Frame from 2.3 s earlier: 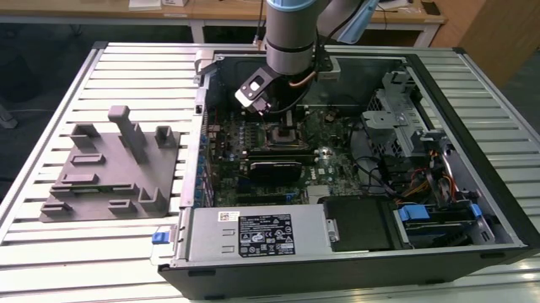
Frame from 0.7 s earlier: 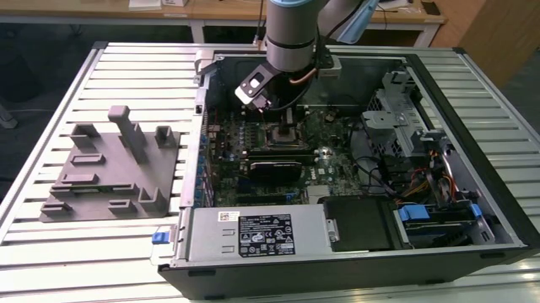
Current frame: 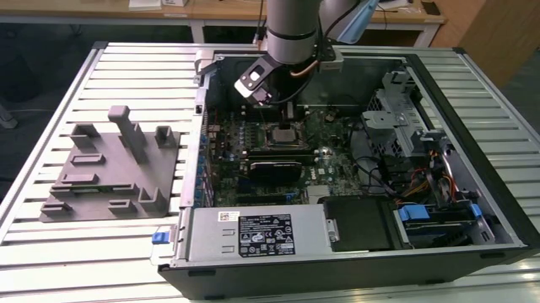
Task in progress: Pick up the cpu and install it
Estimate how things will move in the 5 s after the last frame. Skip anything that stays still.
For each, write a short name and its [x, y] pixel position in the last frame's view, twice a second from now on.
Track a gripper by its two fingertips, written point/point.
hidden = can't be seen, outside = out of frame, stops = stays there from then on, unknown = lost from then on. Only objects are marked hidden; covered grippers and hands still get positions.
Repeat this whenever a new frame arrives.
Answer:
gripper: [285, 134]/[285, 134] [285, 130]/[285, 130] [286, 127]/[286, 127] [286, 127]/[286, 127] [286, 127]/[286, 127] [286, 127]/[286, 127] [286, 126]/[286, 126] [286, 124]/[286, 124] stops

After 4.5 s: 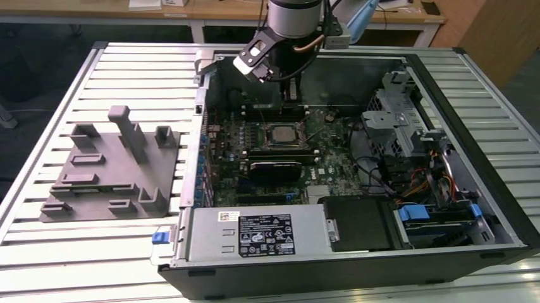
gripper: [287, 121]/[287, 121] [287, 121]/[287, 121] [288, 121]/[288, 120] [291, 120]/[291, 120] [295, 120]/[295, 120] [299, 120]/[299, 120] [303, 120]/[303, 119] [307, 119]/[307, 119] [311, 119]/[311, 119] [316, 119]/[316, 119] [320, 119]/[320, 118]

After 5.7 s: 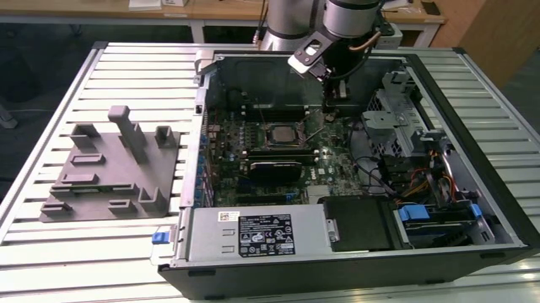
metal CPU socket lever: [316, 133] [316, 133] [316, 133] [316, 133] [314, 132] [312, 131] [311, 130] [309, 129] [299, 128] [289, 133] [287, 138]
gripper: [326, 118]/[326, 118] [329, 119]/[328, 118] [330, 121]/[330, 121] [329, 124]/[329, 123] [329, 126]/[329, 126] [328, 127]/[328, 126] [326, 127]/[326, 127] [319, 127]/[319, 127] [310, 128]/[310, 127] [302, 128]/[302, 128] [298, 128]/[298, 128]

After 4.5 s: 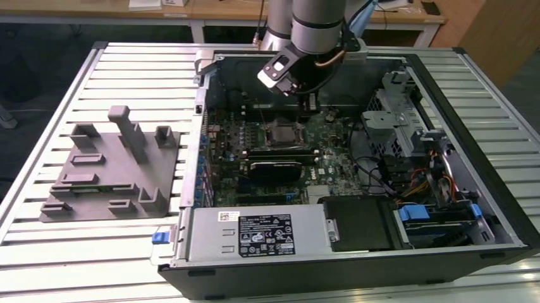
gripper: [302, 128]/[302, 128] [298, 128]/[298, 128] [295, 129]/[295, 129] [294, 132]/[294, 132] [293, 135]/[292, 134] [288, 136]/[288, 135] stops

